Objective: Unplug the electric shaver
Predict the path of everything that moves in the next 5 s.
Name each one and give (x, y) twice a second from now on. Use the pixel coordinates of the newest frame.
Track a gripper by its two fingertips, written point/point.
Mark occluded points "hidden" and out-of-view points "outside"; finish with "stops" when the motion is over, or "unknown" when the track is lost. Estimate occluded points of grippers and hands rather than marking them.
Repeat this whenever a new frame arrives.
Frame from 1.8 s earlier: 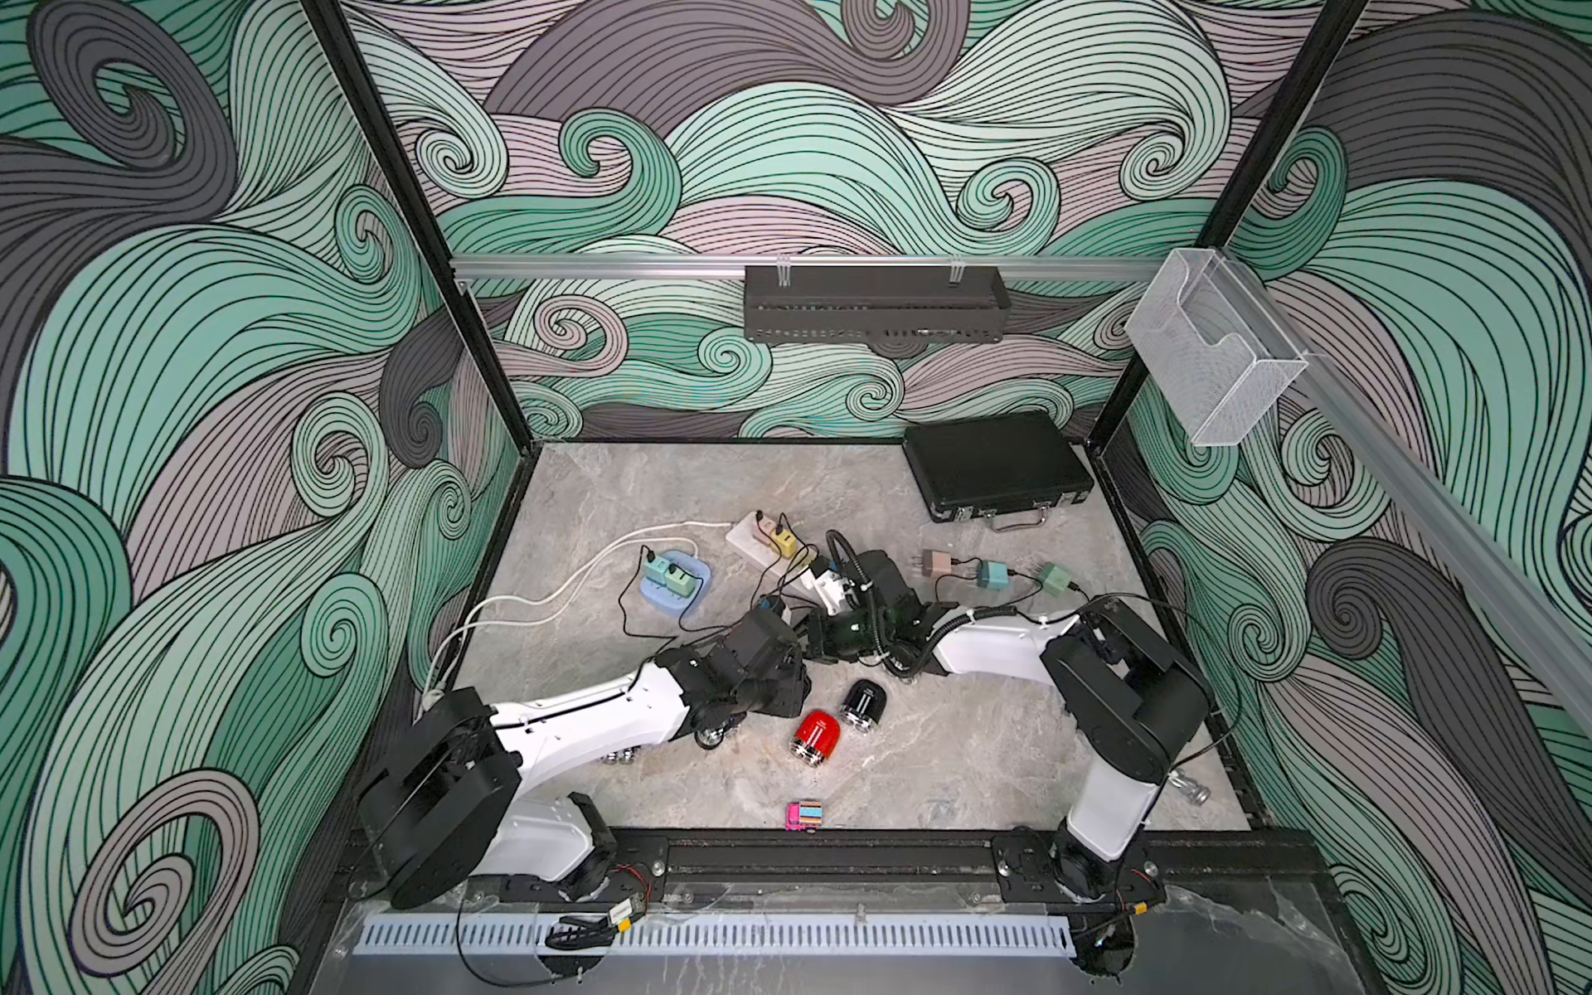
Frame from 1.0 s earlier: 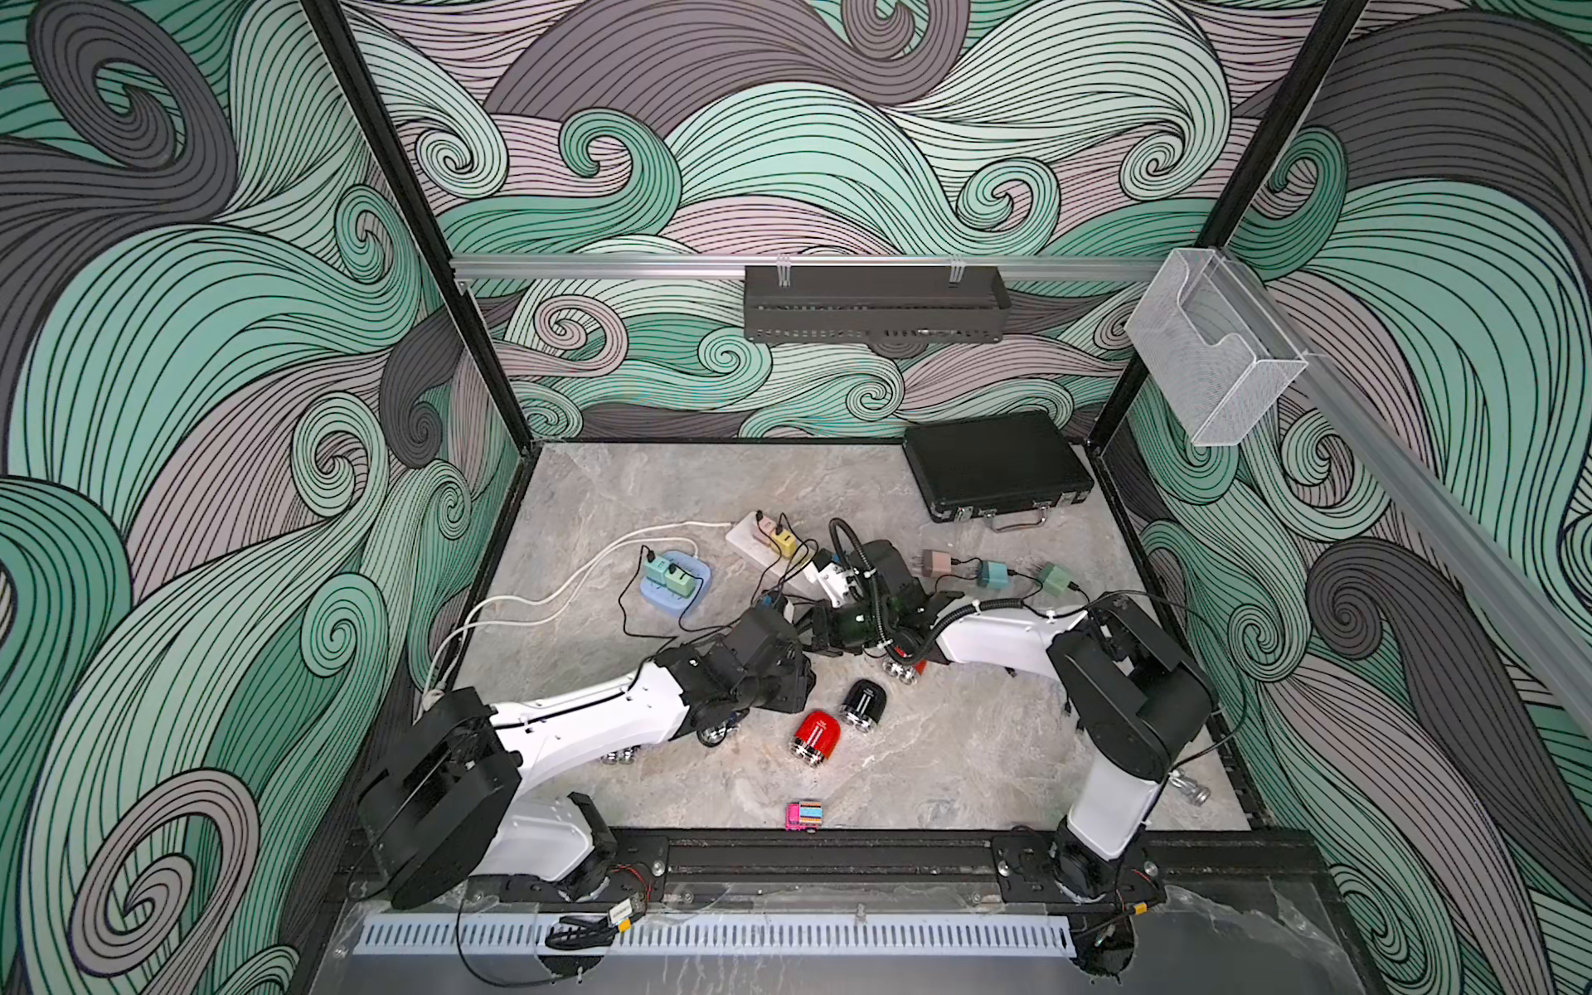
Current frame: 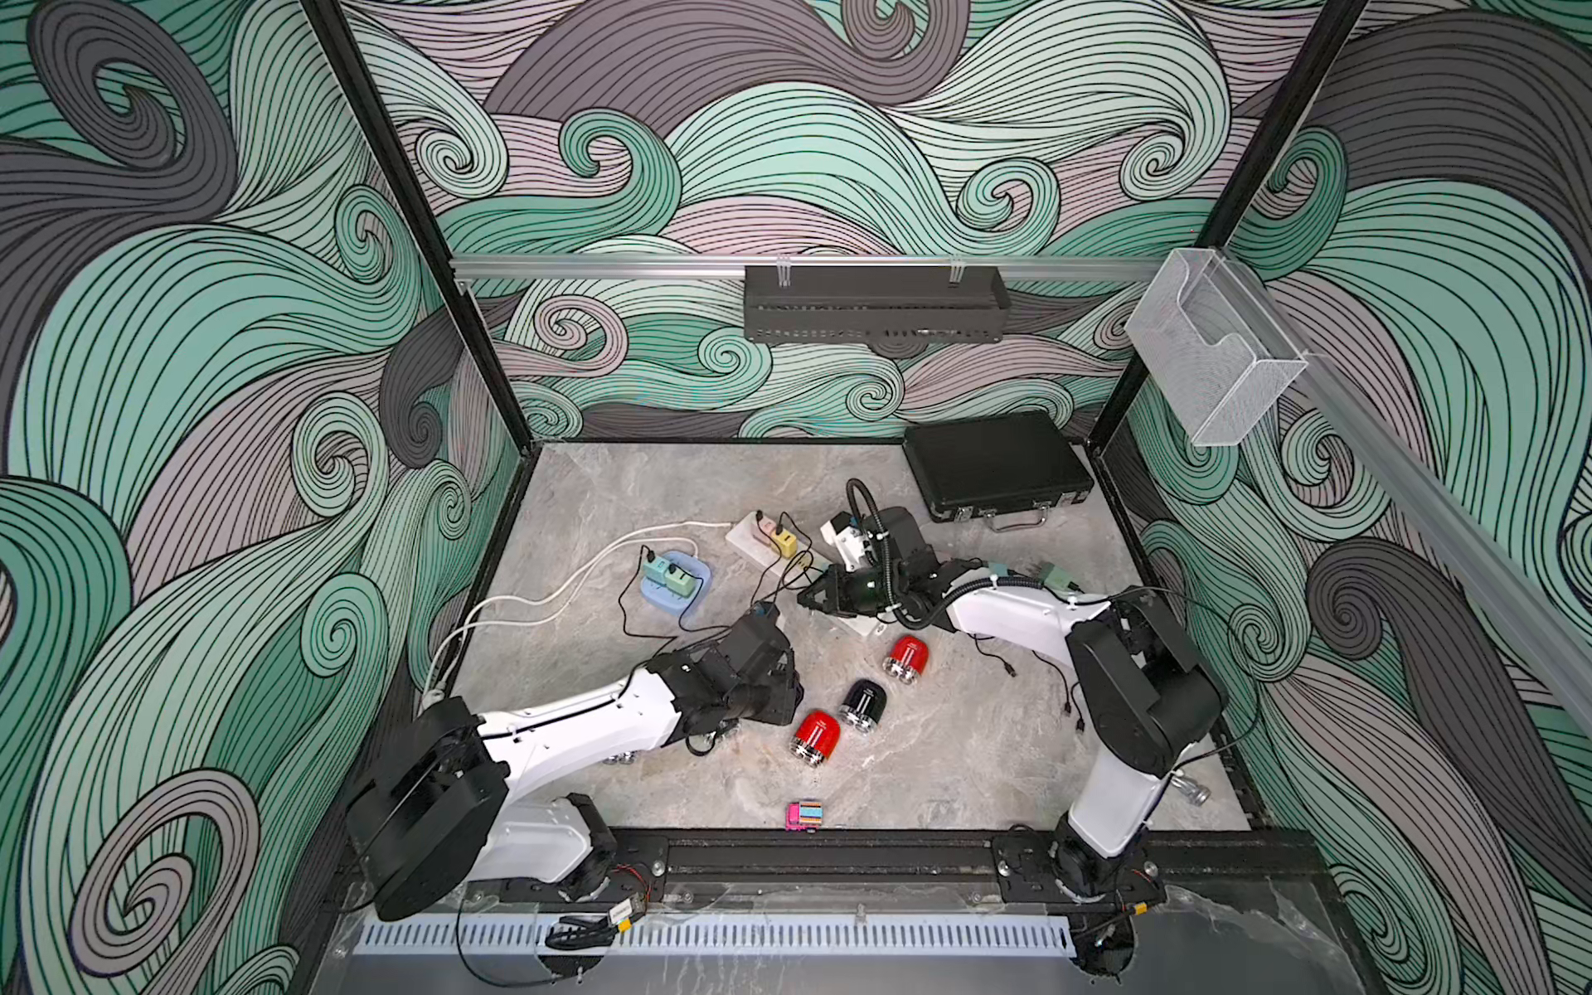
black charging cable: (799, 552) (826, 515) (831, 526) (833, 527) (834, 523) (839, 529) stops
robot's left gripper: (766, 689)/(799, 694) (761, 695)/(794, 700) (759, 695)/(792, 701) (764, 692)/(797, 698) (763, 692)/(800, 698) (759, 692)/(800, 700) (763, 667)/(806, 673) (747, 623)/(783, 618) (728, 588)/(754, 576) (733, 568)/(755, 554) (738, 561)/(759, 546)
robot's right gripper: (800, 599)/(801, 600) (853, 550)/(855, 551) (882, 550)/(884, 551) (869, 558)/(871, 558) (867, 562)/(871, 564) (869, 556)/(881, 560) (873, 542)/(888, 546) (842, 528)/(862, 526) (802, 534)/(824, 525) (788, 548)/(811, 538) (784, 540)/(808, 528)

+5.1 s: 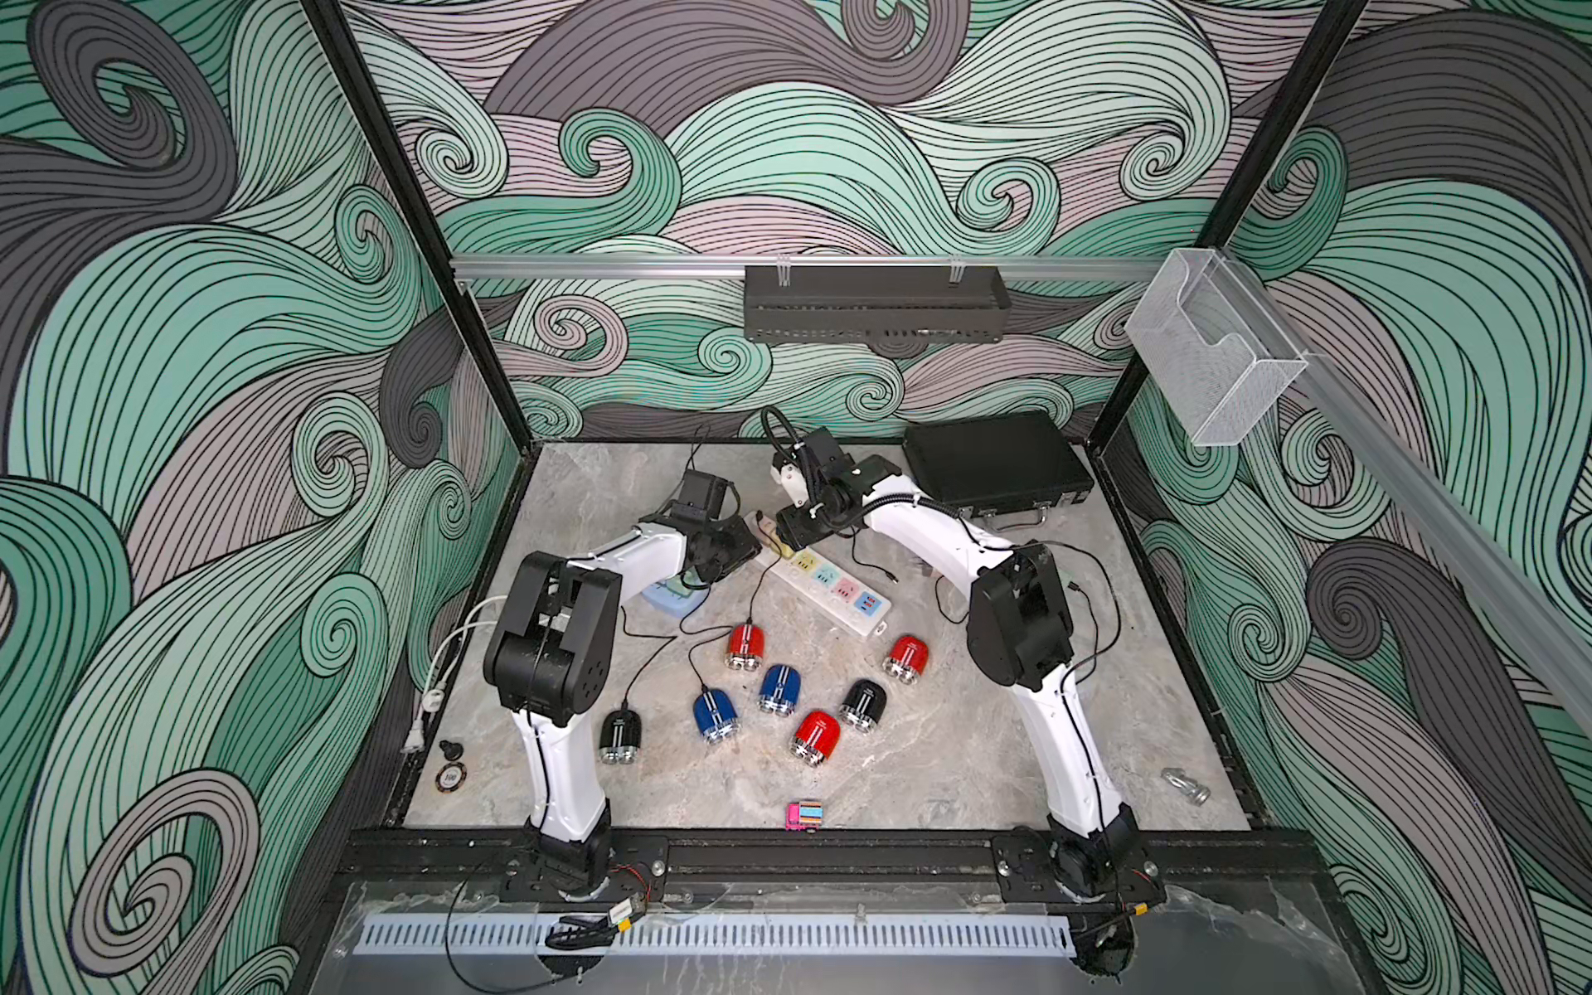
yellow plug adapter: (786, 542) (786, 542) (786, 542) hidden hidden hidden hidden hidden hidden hidden (844, 516)
black charging cable: (843, 535) (843, 535) (844, 534) (846, 532) (846, 532) (846, 532) (846, 532) (840, 537) (860, 545) (891, 545) (891, 542)
robot's right gripper: (783, 537)/(807, 526) (782, 542)/(802, 532) (778, 541)/(797, 531) (778, 543)/(795, 534) (777, 546)/(789, 538) (779, 545)/(789, 537) (781, 544)/(790, 535) (781, 536)/(791, 527) (817, 521)/(828, 514) (867, 504)/(879, 502) (840, 512)/(851, 513)

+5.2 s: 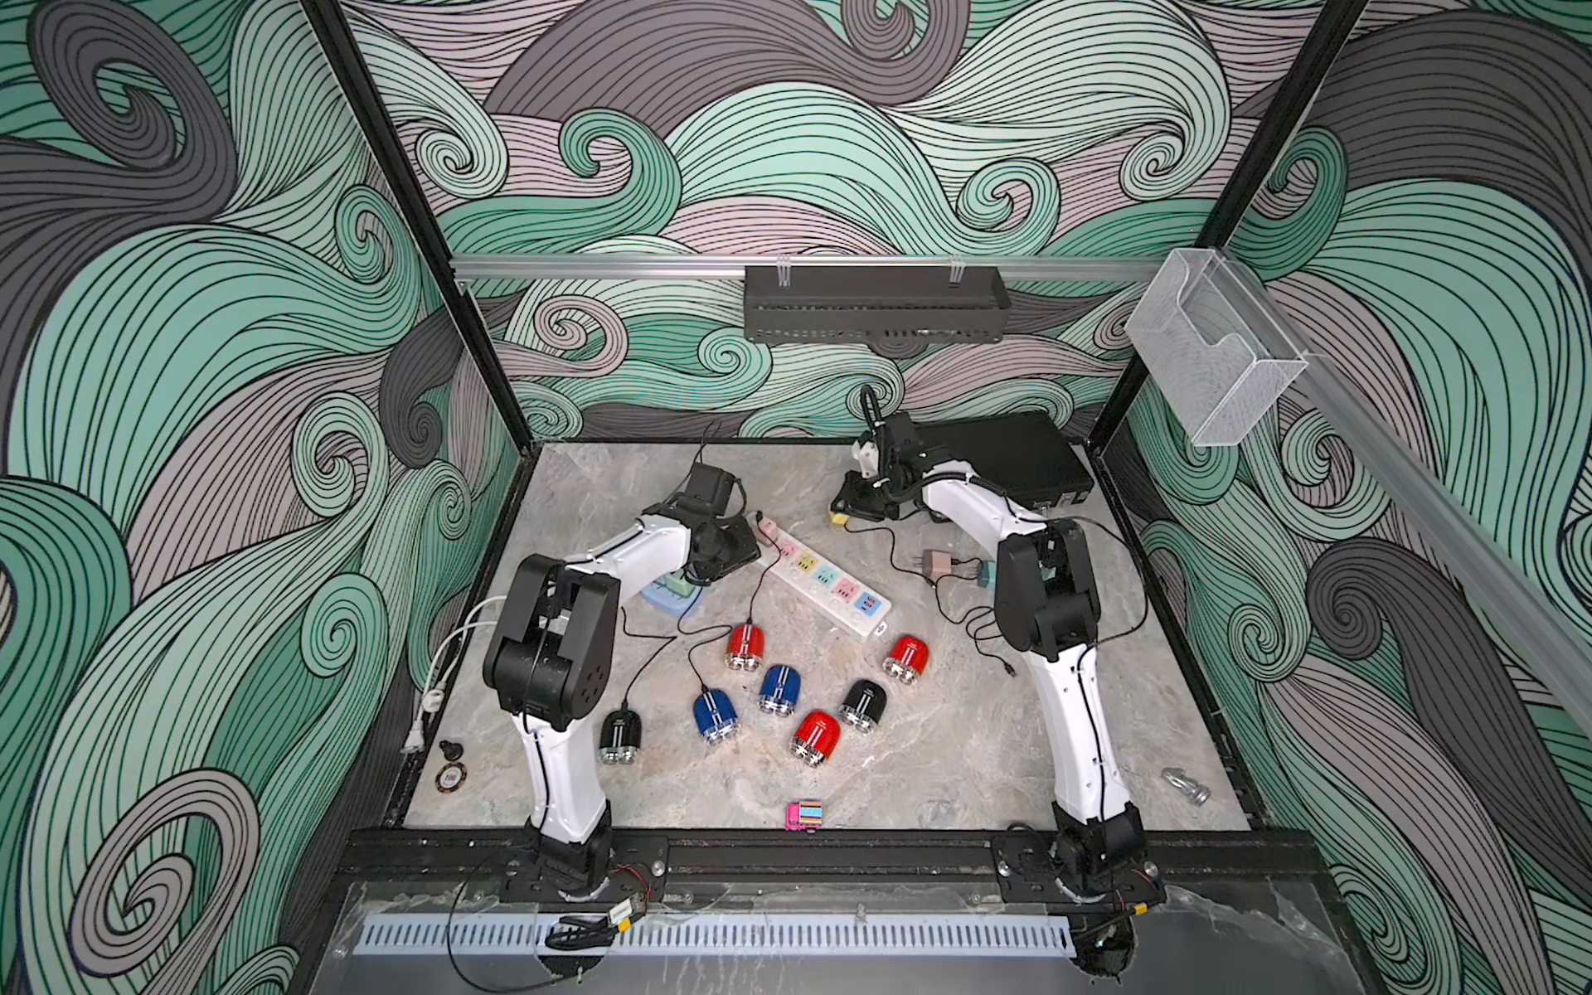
robot's left gripper: (737, 564)/(760, 552) (734, 569)/(757, 557) (733, 570)/(756, 558) (733, 570)/(756, 558) (732, 570)/(755, 559) (734, 564)/(760, 553) (730, 597)/(767, 591) (717, 643)/(756, 641) (721, 649)/(759, 649) stops
robot's right gripper: (834, 507)/(846, 510) (829, 509)/(839, 514) (832, 505)/(843, 511) (835, 508)/(850, 517) (845, 513)/(868, 525) (861, 512)/(886, 522) (842, 544)/(869, 546) (842, 582)/(871, 579) stops

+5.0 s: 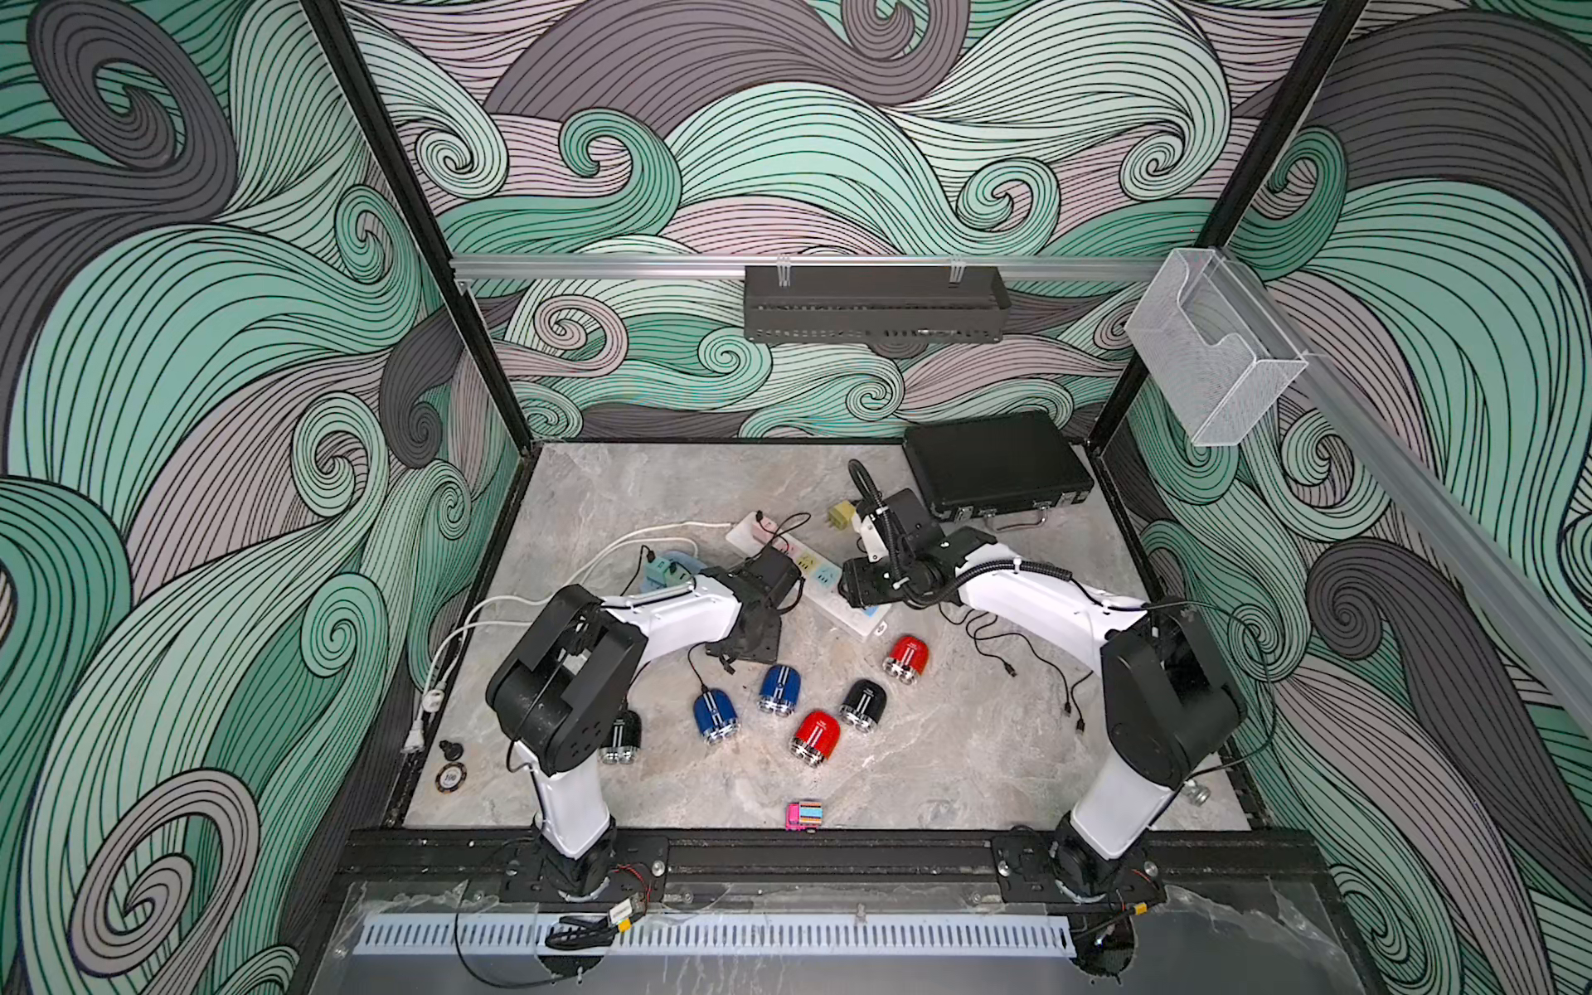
robot's right gripper: (840, 589)/(870, 585) (840, 596)/(869, 591) (820, 602)/(847, 601) (789, 597)/(809, 599) (770, 606)/(786, 609) (766, 602)/(777, 605) (763, 603)/(769, 605) stops

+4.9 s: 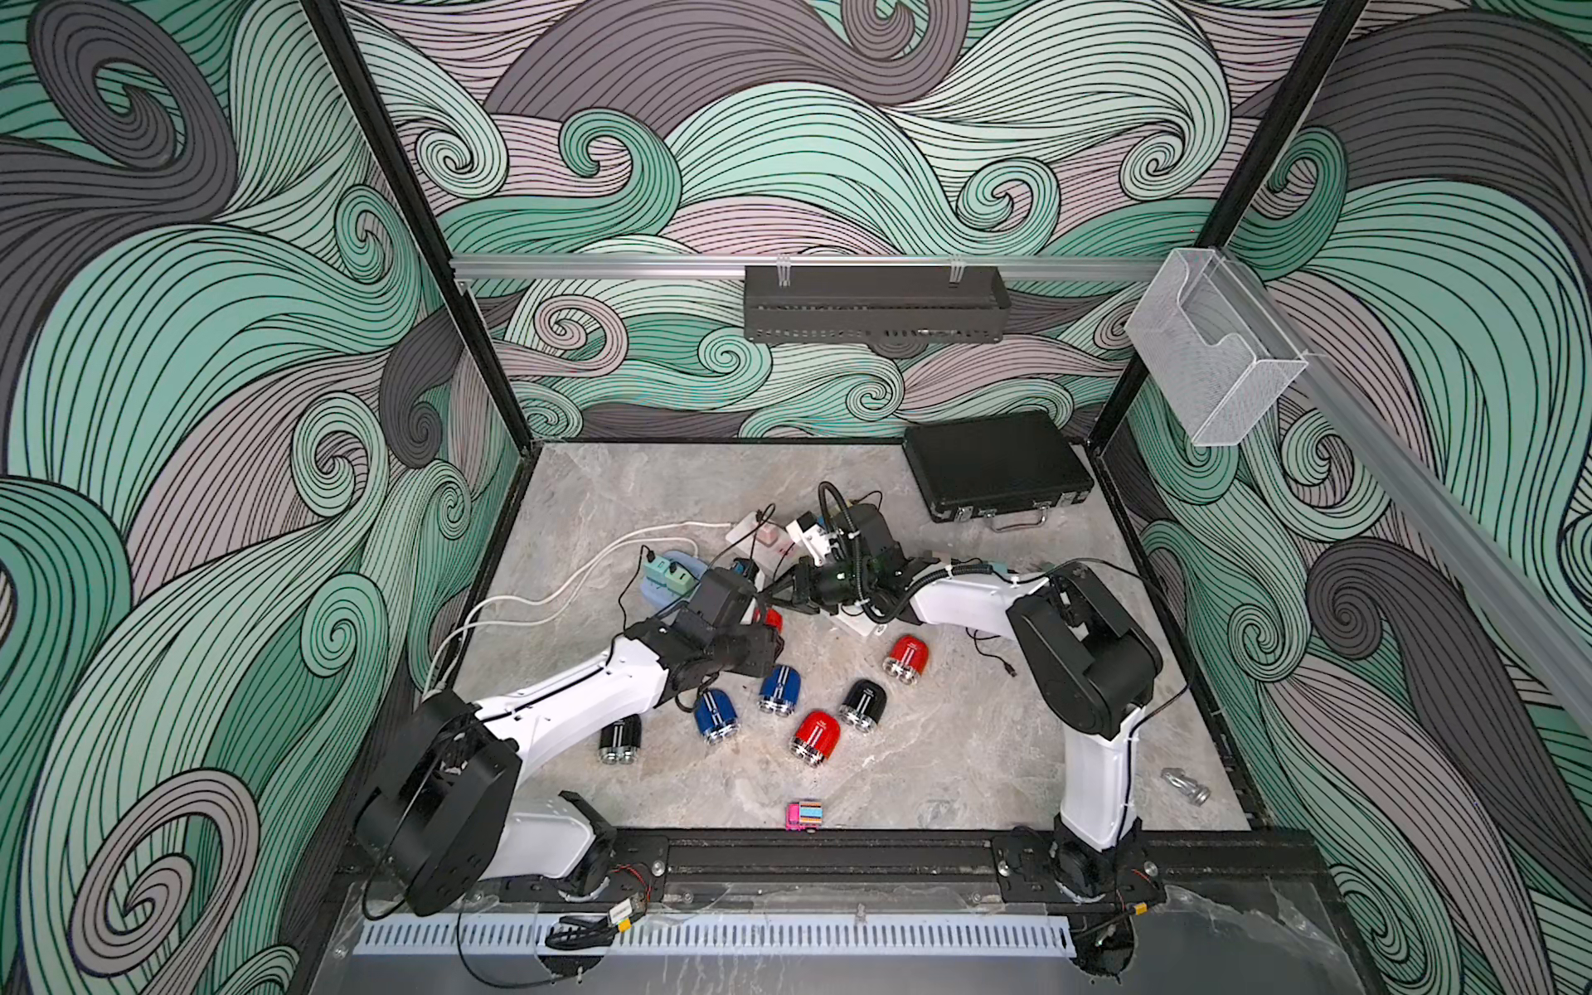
black charging cable: (774, 555) (774, 545) (774, 535) (792, 510) (797, 499) (801, 510) stops
robot's left gripper: (750, 641)/(780, 647) (750, 637)/(781, 642) (744, 647)/(775, 653) (729, 654)/(761, 659) (728, 653)/(760, 657) (740, 636)/(772, 641) (748, 631)/(779, 636) (749, 636)/(780, 640) (747, 636)/(783, 641) (744, 635)/(781, 640) (746, 596)/(783, 599)
robot's right gripper: (763, 596)/(764, 596) (763, 590)/(764, 590) (775, 571)/(776, 572) (798, 553)/(800, 554) (820, 530)/(822, 530) (835, 543)/(837, 543) (840, 551)/(842, 552) (837, 550)/(843, 552) (836, 541)/(848, 544) (840, 535)/(853, 537) (834, 520)/(850, 522)

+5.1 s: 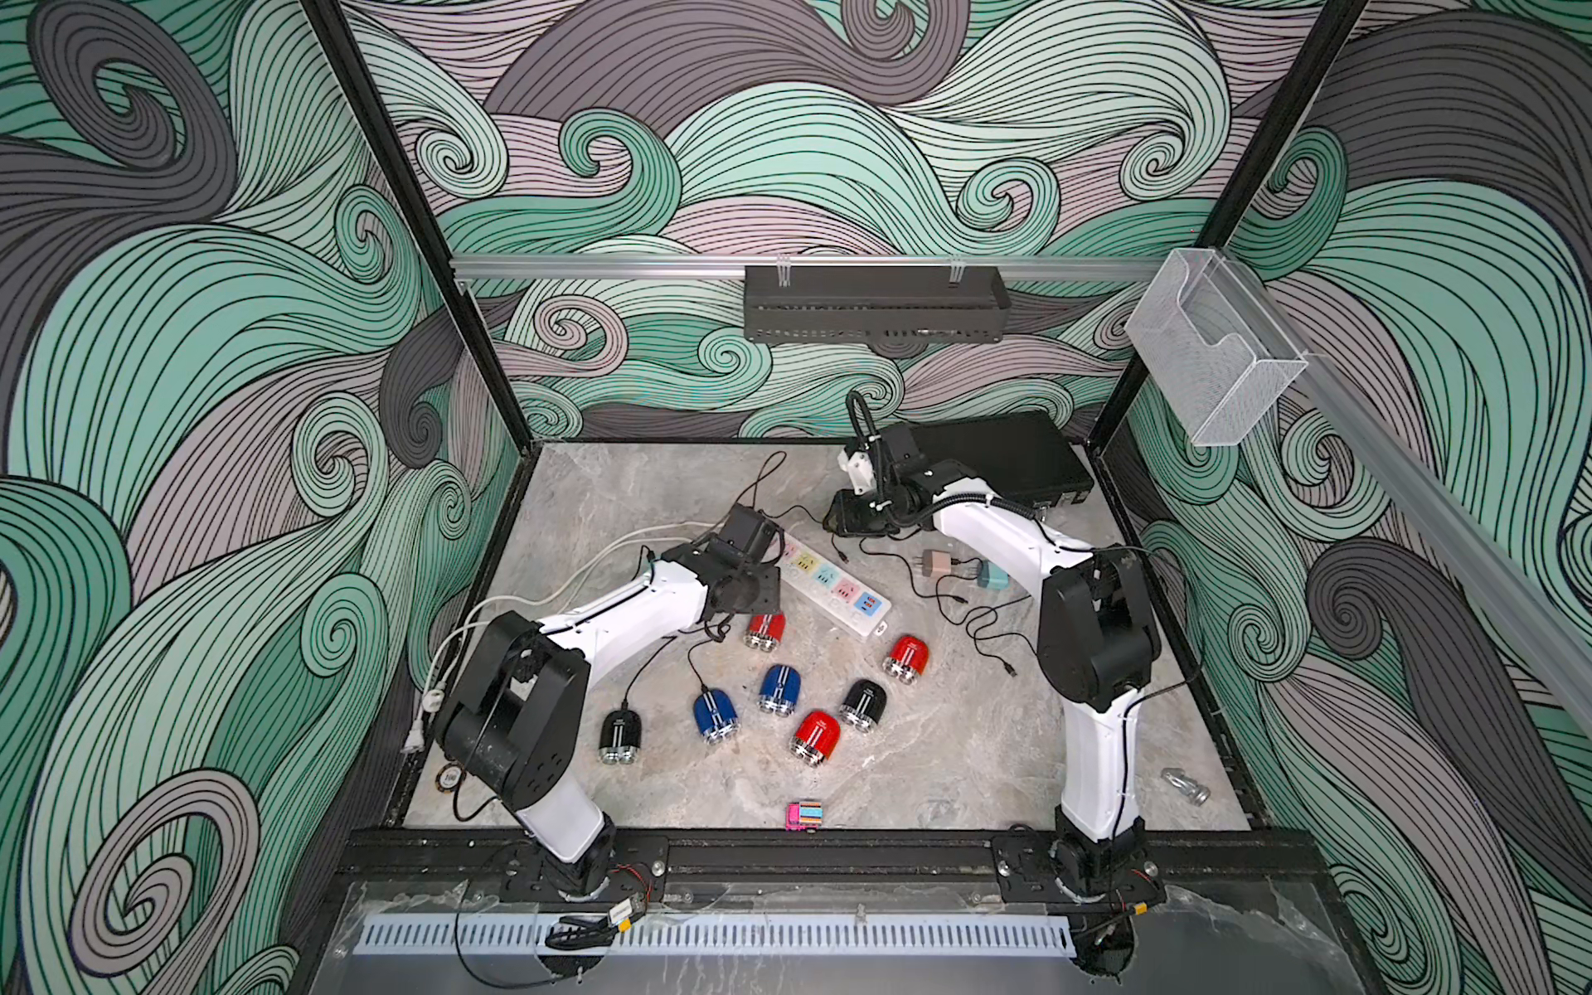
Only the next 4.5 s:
robot's left gripper: (738, 592)/(773, 592) (722, 575)/(753, 565) (735, 557)/(759, 548) (738, 566)/(760, 558) stops
robot's right gripper: (826, 524)/(842, 525) (787, 518)/(808, 513) (780, 536)/(800, 529) (772, 532)/(794, 523) (770, 541)/(793, 532) (762, 537)/(784, 527) (759, 539)/(778, 528) stops

